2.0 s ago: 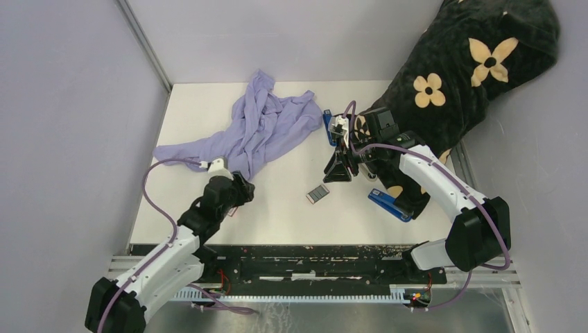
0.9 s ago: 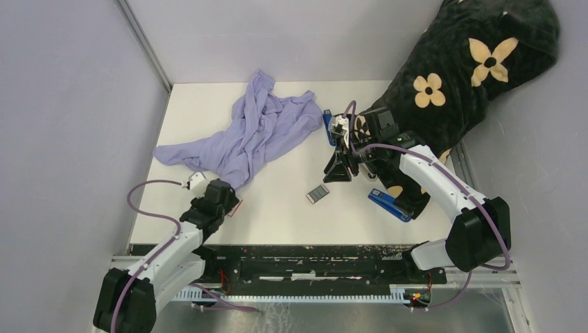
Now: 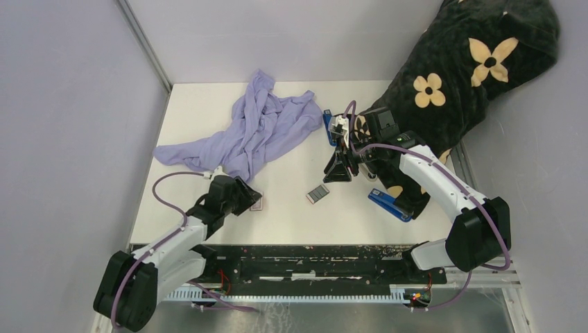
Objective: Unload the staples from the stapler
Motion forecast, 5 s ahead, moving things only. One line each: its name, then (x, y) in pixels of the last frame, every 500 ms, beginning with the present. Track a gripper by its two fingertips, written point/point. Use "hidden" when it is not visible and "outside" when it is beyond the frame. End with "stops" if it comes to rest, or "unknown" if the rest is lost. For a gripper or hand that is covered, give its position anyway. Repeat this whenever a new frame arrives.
red and white staple box: (256, 201) (256, 201) hidden hidden hidden (272, 193) (272, 193) (275, 198) (279, 202) (282, 205) (282, 205)
robot's left gripper: (251, 201)/(260, 194) (243, 204)/(257, 196) (256, 202)/(269, 195) (282, 201)/(297, 198) (267, 185)/(287, 190) (256, 185)/(274, 186) (263, 182)/(271, 183) (264, 189)/(271, 189) (270, 199)/(278, 200) (258, 196)/(277, 198) (262, 192)/(279, 196)
robot's right gripper: (324, 179)/(324, 171) (324, 179)/(324, 171) (324, 179)/(324, 171) (324, 179)/(324, 171) (324, 180)/(325, 172) (325, 181)/(325, 172) (325, 181)/(325, 172) (325, 181)/(325, 172) (325, 181)/(326, 172) (332, 198)/(329, 172) (323, 200)/(312, 175)

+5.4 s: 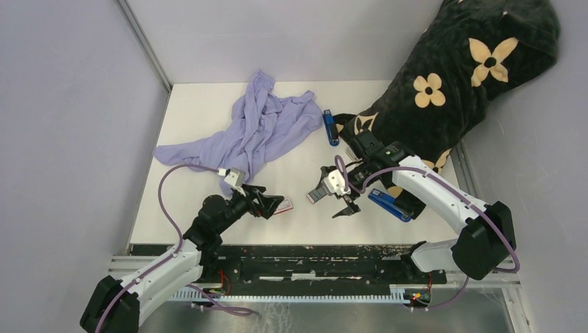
robot's left gripper: (266, 187)/(282, 196) (266, 184)/(283, 198) (269, 194)/(285, 207) (270, 196)/(288, 207) (259, 201)/(279, 202) (261, 203)/(279, 202) (267, 195)/(277, 195) (278, 201)/(283, 201) (283, 206)/(287, 206) (278, 193)/(286, 194) (272, 202)/(287, 211)

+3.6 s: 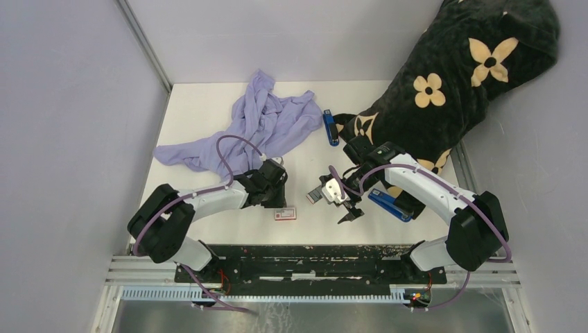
robot's left gripper: (281, 204)/(285, 204) (282, 203)/(287, 203) (274, 201)/(285, 203) (271, 203)/(286, 211) (268, 214)/(279, 216) (270, 218)/(278, 218) (271, 217)/(280, 217) (273, 217)/(280, 216) (272, 216)/(280, 215) stops
robot's right gripper: (337, 222)/(320, 198) (337, 223)/(319, 199) (335, 220)/(318, 196) (332, 218)/(316, 196) (323, 206)/(309, 187) (322, 201)/(310, 185) (322, 201)/(315, 193) (321, 202)/(315, 195) (318, 210)/(311, 202) (312, 217)/(306, 209) (309, 214)/(304, 206)

